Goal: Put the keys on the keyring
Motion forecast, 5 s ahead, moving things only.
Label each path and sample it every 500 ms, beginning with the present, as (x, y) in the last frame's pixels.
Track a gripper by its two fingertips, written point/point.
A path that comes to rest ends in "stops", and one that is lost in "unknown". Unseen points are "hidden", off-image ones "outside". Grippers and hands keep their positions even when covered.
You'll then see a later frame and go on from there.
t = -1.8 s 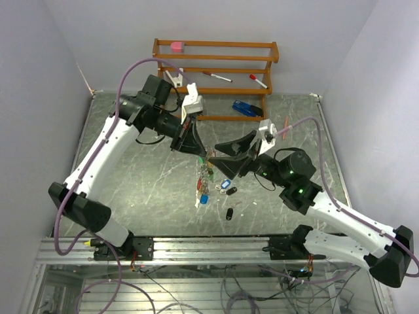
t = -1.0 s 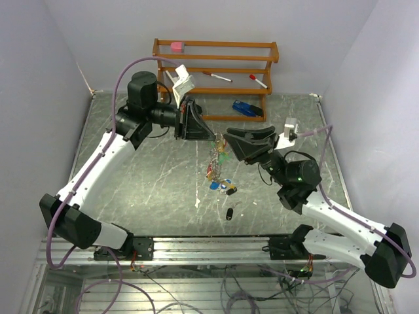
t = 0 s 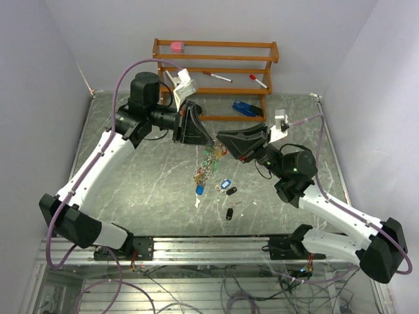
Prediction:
large metal keyring with colored tagged keys: (209, 166) (213, 165) (212, 166) (211, 167) (210, 167) (213, 166) (211, 163) (206, 162) (208, 164) (207, 167) (204, 174)
robot's left gripper: (213, 143)/(213, 143) (213, 142)/(213, 142) (213, 142)/(213, 142) (213, 142)/(213, 142) (213, 142)/(213, 142) (214, 139)/(214, 141) (215, 138)/(214, 140) (215, 138)/(215, 139) (215, 139)/(215, 139) (211, 146)/(211, 146) (205, 155)/(205, 155)
robot's right gripper: (218, 134)/(219, 131) (219, 133)/(219, 131) (215, 137)/(216, 134) (215, 139)/(215, 137) (216, 138)/(216, 138) (218, 137)/(218, 137) (220, 135)/(220, 135) (216, 135)/(216, 134) (216, 134)/(217, 133) (216, 135)/(217, 131) (210, 148)/(211, 146)

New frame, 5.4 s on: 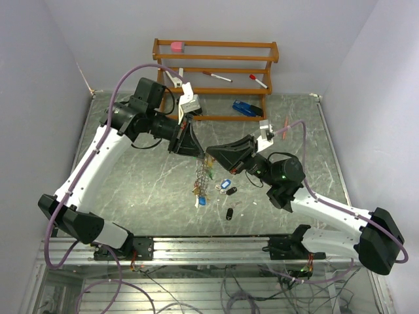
large metal keyring with colored tagged keys: (204, 177) (204, 175) (190, 182) (191, 185) (193, 187) (194, 188) (197, 189) stops
robot's left gripper: (205, 156)/(205, 156) (205, 153)/(205, 153) (194, 164)/(194, 164) (196, 169)/(196, 169) (197, 171)/(197, 171) stops
robot's right gripper: (207, 149)/(208, 147) (207, 150)/(207, 149) (208, 151)/(209, 148) (205, 175)/(206, 173) (201, 174)/(201, 173) (199, 171)/(199, 171) (198, 173)/(198, 173) (200, 178)/(201, 169) (200, 175)/(201, 169) (202, 172)/(203, 166) (200, 170)/(201, 166)

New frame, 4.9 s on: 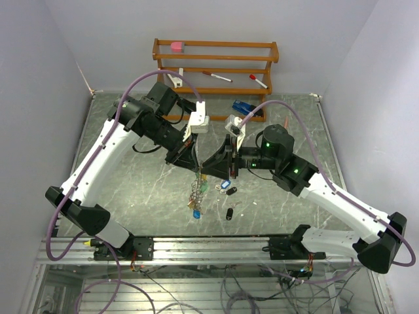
large metal keyring with colored tagged keys: (198, 190) (199, 188) (204, 186) (200, 176) (200, 175) (206, 179) (208, 180) (205, 180) (201, 181) (199, 188) (201, 190)
robot's left gripper: (199, 170)/(199, 170) (199, 171)/(199, 171) (201, 166)/(201, 167) (205, 157)/(205, 158) (206, 151)/(206, 152) (207, 156)/(207, 158) (207, 160)/(207, 161) (207, 159)/(207, 159) (201, 163)/(201, 163) (201, 171)/(201, 171) (201, 172)/(201, 172)
robot's right gripper: (201, 170)/(202, 165) (200, 169)/(200, 168) (207, 166)/(207, 165) (208, 157)/(209, 156) (209, 155)/(209, 154) (209, 154)/(209, 153) (208, 154)/(209, 154) (209, 154)/(209, 154) (210, 162)/(212, 157) (205, 165)/(206, 162) (203, 168)/(204, 165)

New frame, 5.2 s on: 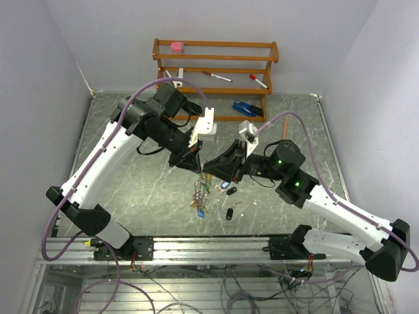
large metal keyring with colored tagged keys: (202, 190) (198, 188) (199, 190) (201, 189) (199, 188) (197, 187) (199, 187) (203, 184) (203, 180) stops
robot's left gripper: (201, 172)/(201, 172) (201, 173)/(201, 173) (201, 171)/(201, 171) (202, 169)/(202, 169) (202, 169)/(202, 169) (202, 168)/(202, 168) (204, 166)/(204, 166) (207, 161)/(207, 162) (207, 156)/(207, 157) (206, 150)/(207, 154) (210, 152)/(209, 158)
robot's right gripper: (203, 169)/(203, 165) (200, 168)/(201, 167) (201, 166)/(202, 165) (203, 166)/(203, 165) (203, 166)/(203, 165) (204, 166)/(204, 166) (206, 165)/(207, 164) (211, 161)/(211, 160) (210, 159)/(210, 159) (213, 153)/(213, 153) (212, 152)/(212, 151)

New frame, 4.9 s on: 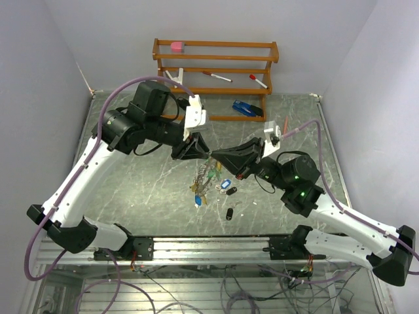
large metal keyring with colored tagged keys: (206, 179) (204, 176) (211, 178) (211, 197) (222, 205) (222, 205) (222, 205) (222, 205) (222, 205) (222, 203) (214, 153)
key with black tag: (231, 191) (231, 191) (231, 191) (231, 191) (231, 188) (231, 188) (231, 188) (231, 188) hidden hidden (225, 184)
key with black tag: (230, 213) (230, 213) (230, 213) (230, 213) hidden hidden hidden hidden hidden hidden (236, 184)
robot's left gripper: (209, 151)/(209, 158) (210, 155)/(210, 157) (212, 158)/(211, 162) (212, 158)/(211, 162) (197, 154)/(198, 157) (192, 146)/(195, 151) (185, 163)/(188, 167) (182, 158)/(185, 162) (179, 157)/(182, 161) (179, 157)/(182, 160) (179, 150)/(182, 153)
robot's right gripper: (212, 152)/(212, 151) (211, 151)/(211, 150) (214, 148)/(214, 147) (214, 146)/(215, 145) (227, 154)/(230, 151) (243, 174)/(256, 175) (231, 198)/(243, 197) (210, 184)/(222, 179) (212, 187)/(217, 184) (217, 183)/(217, 183) (218, 137)/(219, 137)

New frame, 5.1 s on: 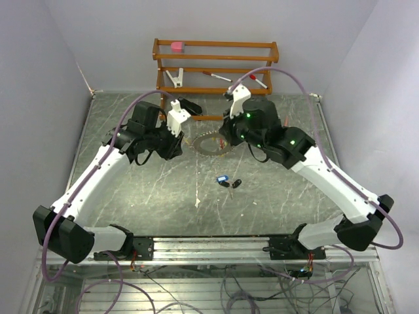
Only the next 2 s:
large metal keyring with colored tagged keys: (212, 144) (205, 155) (185, 160) (179, 173) (189, 176)
robot's left gripper: (179, 149)/(182, 152) (166, 139)/(170, 141) (151, 128)/(156, 130) (142, 125)/(161, 132) (140, 126)/(161, 132)
robot's right gripper: (219, 130)/(220, 130) (210, 136)/(211, 136) (185, 143)/(186, 143) (186, 149)/(204, 148) (223, 133)/(248, 131)

